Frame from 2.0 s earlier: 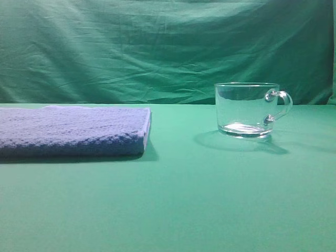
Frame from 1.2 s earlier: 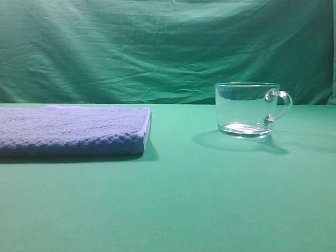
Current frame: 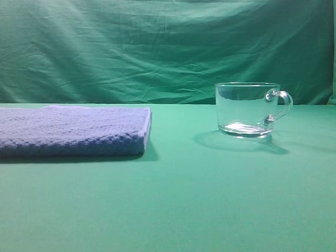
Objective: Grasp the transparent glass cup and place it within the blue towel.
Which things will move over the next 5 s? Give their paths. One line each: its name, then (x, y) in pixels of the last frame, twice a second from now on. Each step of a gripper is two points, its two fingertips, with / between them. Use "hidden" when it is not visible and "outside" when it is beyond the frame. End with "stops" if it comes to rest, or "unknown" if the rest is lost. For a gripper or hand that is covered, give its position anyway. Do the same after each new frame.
transparent glass cup: (250, 110) (250, 110) (250, 110) (250, 110) (250, 110) (250, 110) (247, 109) (242, 109) (238, 108) (199, 59) (104, 9)
black robot gripper: outside outside outside outside outside (264, 91)/(303, 91) (264, 97)/(296, 97) (264, 107)/(287, 106) (264, 116)/(277, 114) (238, 61)/(249, 61) outside

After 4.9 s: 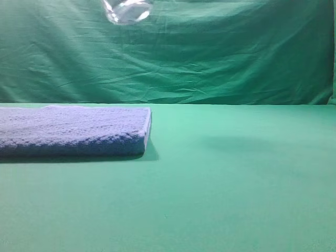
transparent glass cup: (123, 1) (45, 36) (28, 92) (29, 95) (29, 97) (29, 100) stops
black robot gripper: outside (54, 24)/(67, 25) (42, 82)/(55, 81) outside outside outside outside outside outside outside outside

